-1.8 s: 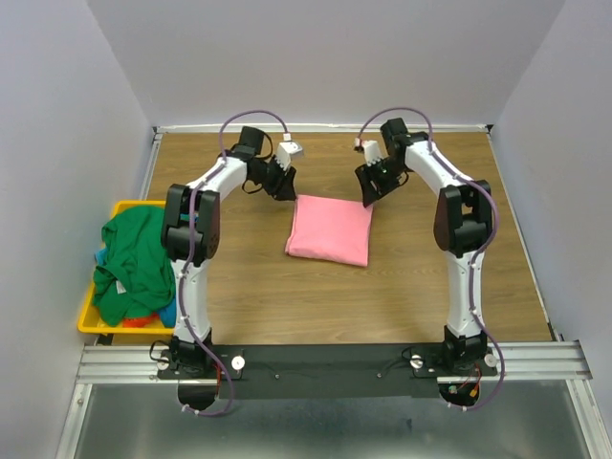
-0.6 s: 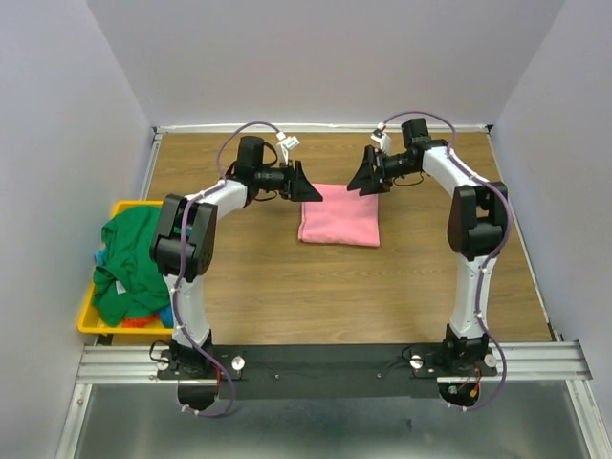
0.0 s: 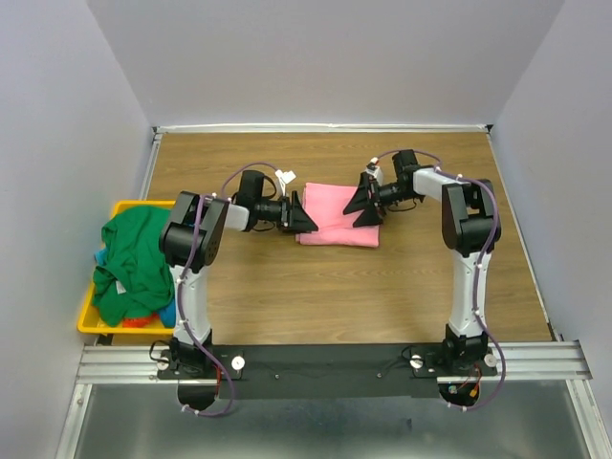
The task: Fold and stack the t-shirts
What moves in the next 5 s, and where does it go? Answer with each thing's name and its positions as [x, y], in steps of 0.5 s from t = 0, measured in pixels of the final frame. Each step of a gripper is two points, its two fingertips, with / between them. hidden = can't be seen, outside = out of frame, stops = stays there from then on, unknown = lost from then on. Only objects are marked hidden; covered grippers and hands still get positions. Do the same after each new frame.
folded pink t-shirt: [340, 215] [341, 214] [345, 213] [352, 211] [353, 209] [349, 206] [345, 202] [322, 192] [255, 173] [225, 168] [216, 165]
robot's left gripper: [311, 230]/[319, 228] [329, 230]/[336, 233] [310, 237]/[317, 235] [336, 188]/[341, 191] [327, 206]/[335, 204] [350, 163]/[371, 181] [344, 198]/[363, 212] [310, 187]/[329, 199] [227, 171]/[248, 179] [189, 168]/[211, 175] [190, 167]/[213, 170]
robot's right gripper: [345, 213]/[353, 225] [340, 220]/[348, 232] [352, 228]/[359, 243] [354, 191]/[361, 199] [362, 192]/[371, 201] [379, 163]/[395, 164] [408, 188]/[429, 192] [411, 190]/[433, 193] stops

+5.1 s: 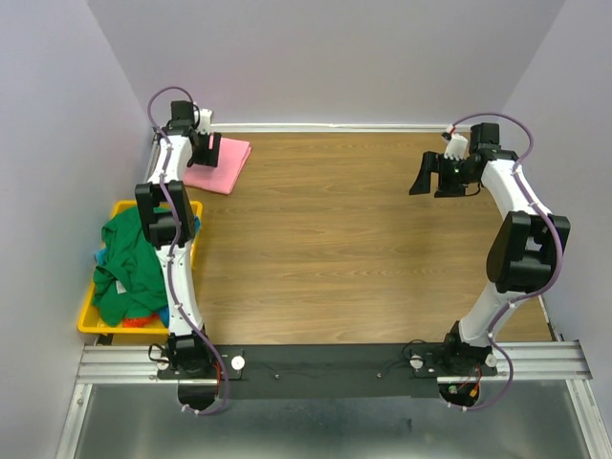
folded pink t-shirt: [216, 164] [216, 164] [216, 164] [208, 162] [206, 159] [206, 157] [206, 157] [202, 156] [198, 155] [191, 154] [184, 153]
robot's left gripper: [191, 162]/[213, 165] [193, 145]/[213, 151] [212, 202]/[223, 206] [222, 194]/[232, 197] [228, 184]/[237, 186] [258, 154]/[267, 158] [255, 161]/[265, 166] [238, 161]/[248, 164] [229, 161]/[239, 164] [219, 160]/[230, 163] [213, 154]/[232, 160]
robot's right gripper: [411, 192]/[434, 195] [411, 196]/[433, 199] [411, 197]/[434, 200] [412, 200]/[435, 203] stops

